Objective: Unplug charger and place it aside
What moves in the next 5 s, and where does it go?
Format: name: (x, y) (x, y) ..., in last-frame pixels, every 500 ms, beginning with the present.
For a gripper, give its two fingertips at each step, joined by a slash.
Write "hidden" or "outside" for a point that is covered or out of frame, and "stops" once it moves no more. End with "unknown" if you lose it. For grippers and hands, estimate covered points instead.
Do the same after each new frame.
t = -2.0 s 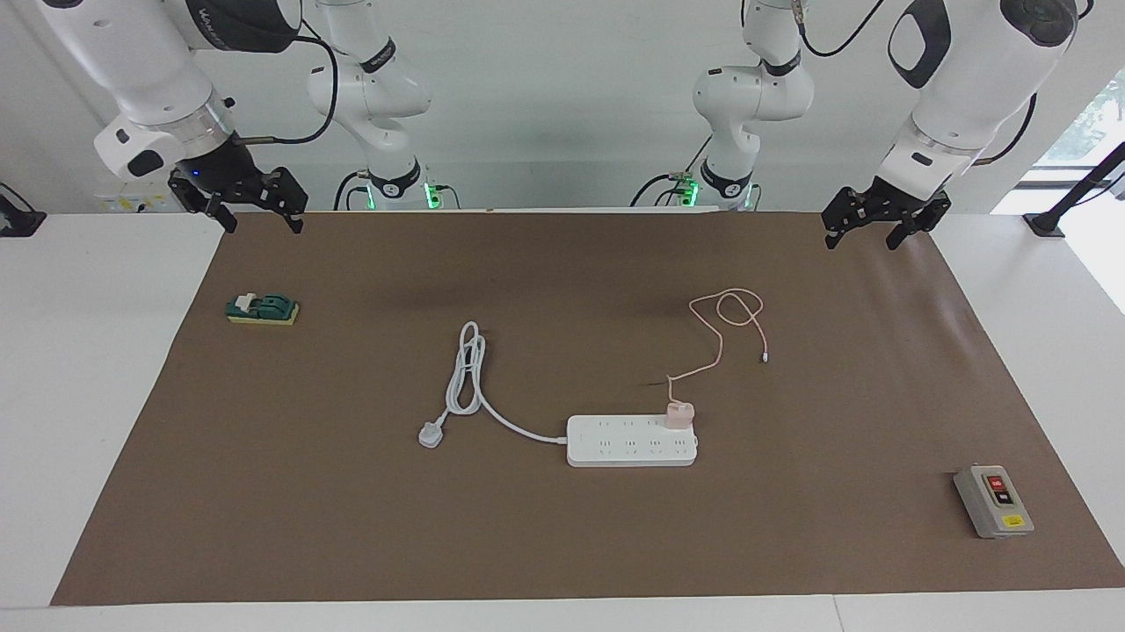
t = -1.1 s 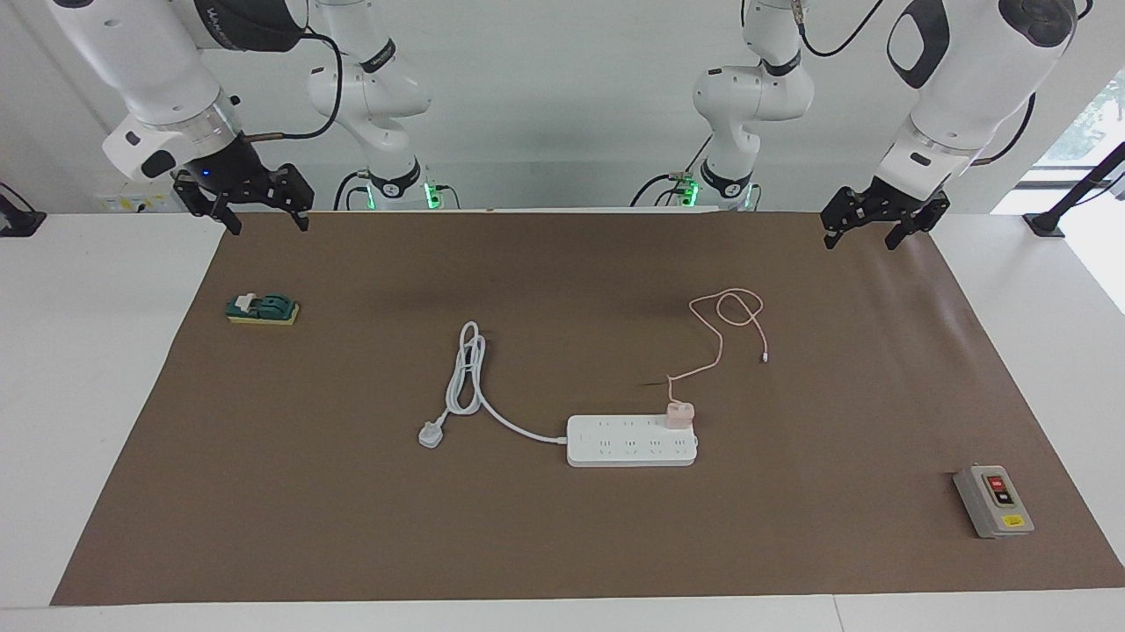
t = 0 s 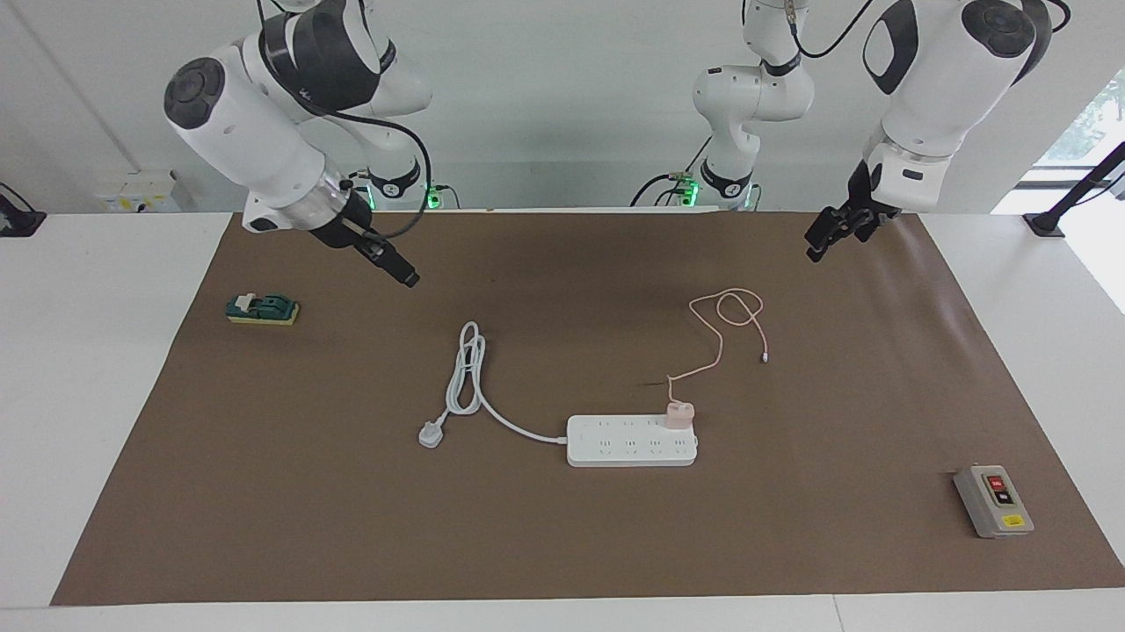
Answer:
robot's left gripper: (816, 257)/(859, 238) (810, 267)/(833, 233) (755, 349)/(763, 303) (737, 418)/(735, 367) (712, 434)/(709, 384) (692, 439)/(690, 391) (677, 424)/(676, 378) (679, 425)/(678, 379) (684, 428)/(682, 383) (685, 429)/(682, 388) (683, 423)/(681, 408)
robot's right gripper: (381, 253)/(414, 281) (462, 293)/(481, 334) (528, 366)/(540, 412) (557, 397)/(571, 442) (566, 409)/(576, 455) (571, 411)/(580, 457) (573, 418)/(580, 464) stops

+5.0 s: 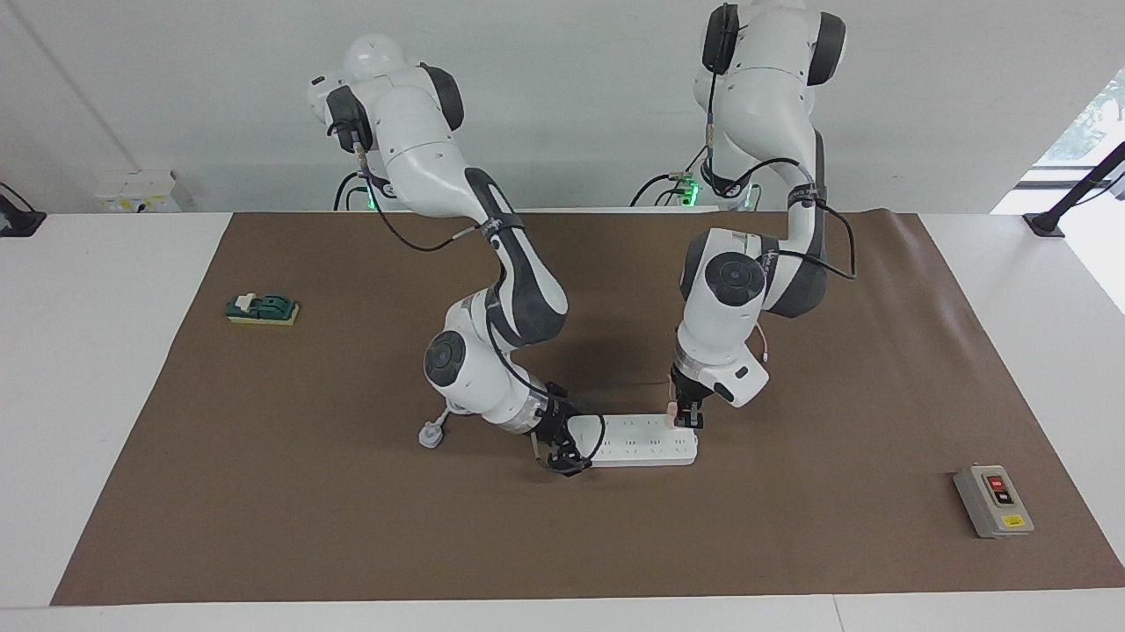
pink charger with cable: (680, 414) (680, 414) (680, 414) (681, 414) (682, 413) (712, 391) (742, 371) (777, 349) (803, 330) stops
robot's left gripper: (683, 423)/(681, 408) (683, 424)/(681, 408) (683, 424)/(681, 408) (683, 423)/(682, 408) (683, 422)/(682, 407) (719, 393)/(718, 376) (744, 381)/(749, 366) (774, 348)/(787, 339) (796, 325)/(810, 321) (800, 321)/(814, 319) (797, 321)/(821, 317)
robot's right gripper: (577, 421)/(586, 464) (578, 421)/(586, 463) (578, 420)/(586, 463) (577, 420)/(586, 463) (577, 421)/(586, 464) (577, 421)/(586, 464) (577, 420)/(587, 464) (579, 415)/(591, 459) (552, 392)/(566, 435) (503, 368)/(532, 403) (422, 339)/(469, 358)

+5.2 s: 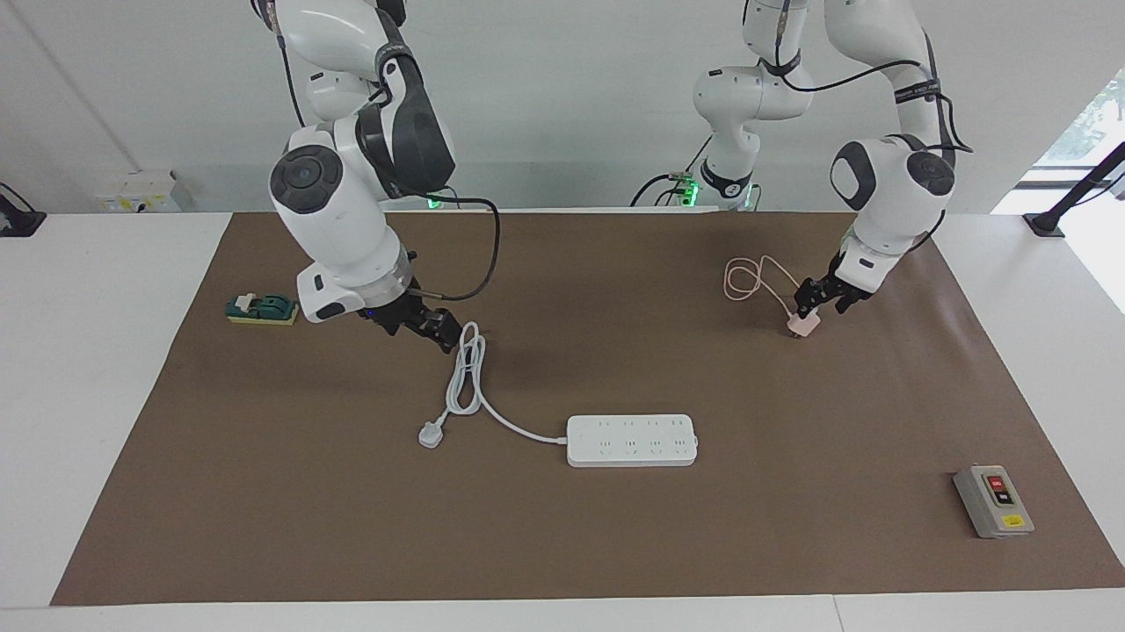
robot's left gripper: (804, 315)/(840, 309) (845, 284)/(889, 277) (877, 246)/(927, 239) (883, 222)/(937, 215) (862, 223)/(917, 220) (850, 219)/(906, 217) (842, 217)/(898, 217) stops
robot's right gripper: (395, 331)/(446, 346) (320, 307)/(379, 312) (277, 275)/(340, 275) (261, 260)/(325, 257) (249, 248)/(315, 245) (248, 223)/(312, 220) (236, 218)/(300, 217) (242, 227)/(307, 225) (239, 228)/(304, 227) stops

